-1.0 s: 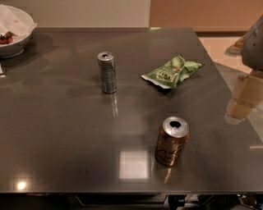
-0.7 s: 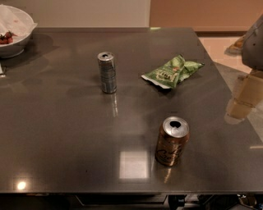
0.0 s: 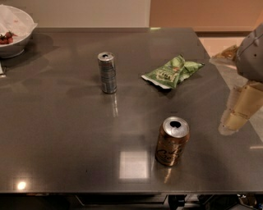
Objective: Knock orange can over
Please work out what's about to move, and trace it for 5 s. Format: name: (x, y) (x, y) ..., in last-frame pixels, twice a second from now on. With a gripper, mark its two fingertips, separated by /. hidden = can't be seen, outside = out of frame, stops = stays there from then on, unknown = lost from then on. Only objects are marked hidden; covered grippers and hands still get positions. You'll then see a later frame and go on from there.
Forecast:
orange soda can: (172, 141) (172, 141) (172, 141) (172, 141) (172, 141) (172, 137) (174, 125) (175, 114) (175, 106) (175, 103) (173, 102)
robot gripper: (210, 61)/(223, 133) (194, 74)/(214, 147) (177, 87)/(204, 161) (164, 98)/(196, 172) (161, 111)/(184, 166) (161, 118)/(173, 152) (164, 106)/(174, 138) (166, 96)/(174, 126) (165, 90)/(176, 118) (168, 88)/(175, 114) (168, 88)/(174, 113)

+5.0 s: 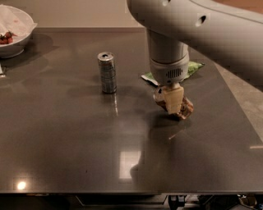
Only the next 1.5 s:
orange soda can: (173, 102) (172, 103) (166, 105) (161, 107)
robot gripper: (168, 88)/(174, 113) (168, 88)/(174, 116) (165, 85)/(175, 123) (166, 80)/(176, 128)

